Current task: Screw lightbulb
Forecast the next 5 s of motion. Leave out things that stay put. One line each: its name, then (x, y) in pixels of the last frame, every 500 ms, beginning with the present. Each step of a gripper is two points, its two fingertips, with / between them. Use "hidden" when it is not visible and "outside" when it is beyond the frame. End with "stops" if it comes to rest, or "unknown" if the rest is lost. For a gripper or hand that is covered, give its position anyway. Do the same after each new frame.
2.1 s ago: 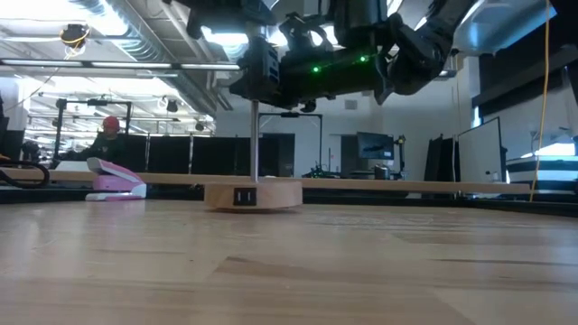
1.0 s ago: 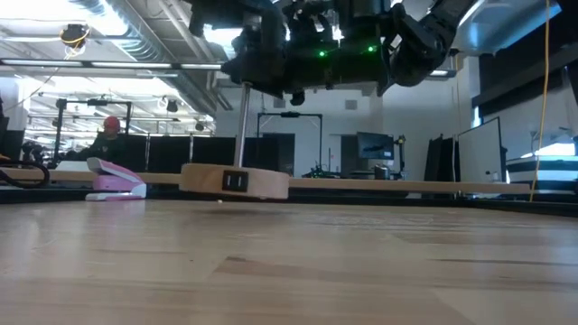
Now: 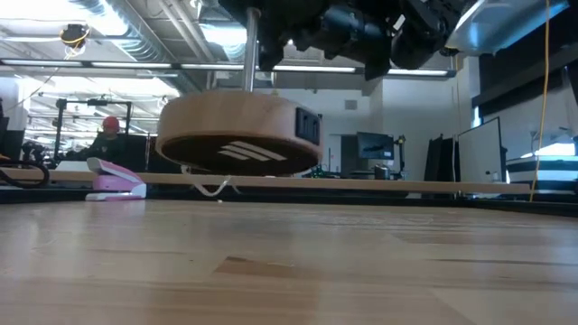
lamp with round wooden base: (243, 86) (215, 101) (222, 111) (222, 119) (222, 127) (220, 129) (218, 129) (217, 129) (218, 129) (225, 129) (227, 129)
light bulb: hidden hidden hidden hidden (256, 4) (252, 5) (246, 7) (243, 8) (244, 9) (248, 14) (250, 18)
robot's left gripper: outside outside outside outside (278, 4)/outside (275, 23)/(275, 10) (266, 34)/(269, 22) (266, 32)/(269, 21) (265, 31)/(269, 19) (264, 26)/(271, 18) (269, 31)/(278, 24)
robot's right gripper: outside outside (211, 14)/(207, 29) (213, 29)/(214, 41) (230, 50)/(239, 71) (246, 79)/(258, 91) (233, 94)/(243, 113) (213, 75)/(222, 92) (216, 67)/(222, 77) (226, 72)/(237, 79) (227, 70)/(238, 79)

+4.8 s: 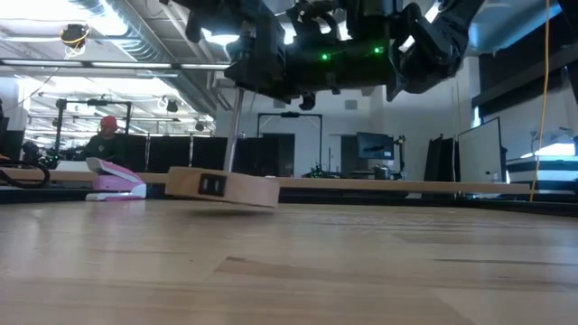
lamp with round wooden base: (229, 129) (224, 130) (221, 132) (200, 125) (201, 113) (225, 101) (222, 112) (215, 125) (224, 128) (234, 130) (236, 130)
light bulb: (250, 17) (250, 19) (245, 18) (243, 6) hidden hidden hidden (248, 3) (252, 4) (257, 7) (257, 8)
robot's left gripper: (268, 32)/(277, 26) (265, 33)/(273, 26) (260, 38)/(268, 31) (268, 18)/(274, 8) outside outside outside (276, 7)/outside (278, 22)/(276, 9) (278, 28)/(279, 16) (278, 28)/(280, 16)
robot's right gripper: (227, 73)/(238, 81) (226, 69)/(236, 78) (222, 67)/(232, 76) (212, 47)/(217, 58) (212, 10)/(211, 27) outside outside outside/(208, 39) (219, 79)/(236, 95) (290, 109)/(308, 119) (248, 70)/(279, 85)

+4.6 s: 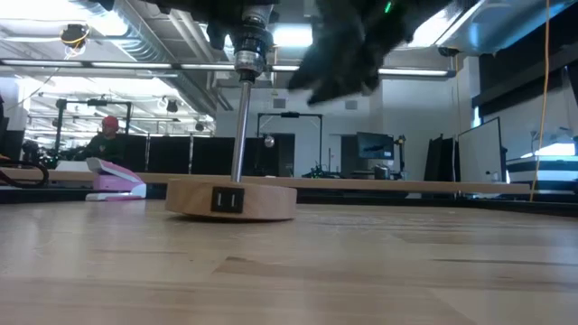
lamp with round wooden base: (236, 130) (237, 130) (237, 130) (257, 114) (281, 95) (259, 114) (241, 129) (237, 129) stops
light bulb: (258, 7) (257, 8) (256, 8) hidden hidden hidden (250, 2) (244, 3) stops
robot's left gripper: (278, 28)/(279, 16) (278, 28)/(280, 16) (279, 27)/(280, 16) (277, 12)/outside outside outside outside (265, 11)/outside (266, 17)/(265, 4) stops
robot's right gripper: (292, 96)/(311, 108) (248, 77)/(279, 90) (236, 69)/(257, 83) (230, 52)/(240, 61) outside (237, 2)/(233, 31) (250, 60)/(260, 84) (260, 51)/(272, 70) (268, 1)/(279, 26) outside outside

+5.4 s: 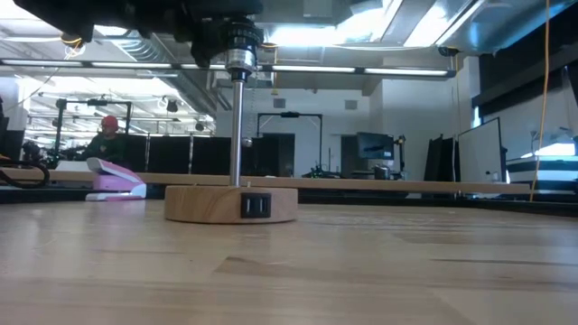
robot's left gripper: (264, 37)/(264, 16) (249, 21)/outside outside outside outside outside outside outside outside outside outside

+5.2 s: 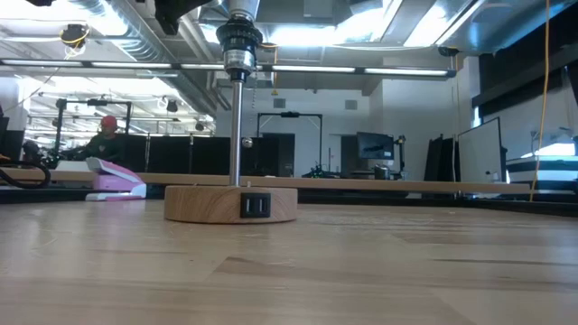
lamp with round wooden base: (234, 129) (232, 129) (231, 129) (220, 129) (205, 129) stops
light bulb: (242, 5) (239, 5) (236, 5) (228, 5) (219, 6) stops
robot's right gripper: outside outside outside outside outside outside outside outside (291, 11)/(293, 19) (233, 21)/(240, 40) (228, 4)/(236, 24)

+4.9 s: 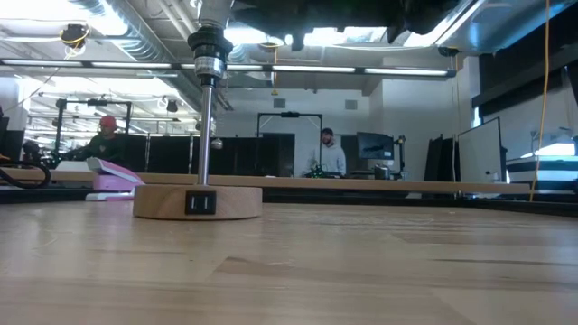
robot's right gripper: (228, 1)/(236, 22) (204, 3)/(212, 23) (205, 7)/(211, 19) (200, 8)/(207, 21) (200, 14)/(207, 27) (198, 18)/(206, 31) (197, 17)/(205, 30) outside/(222, 26) (239, 66)/(248, 80) (200, 116)/(210, 125) (210, 82)/(217, 95)

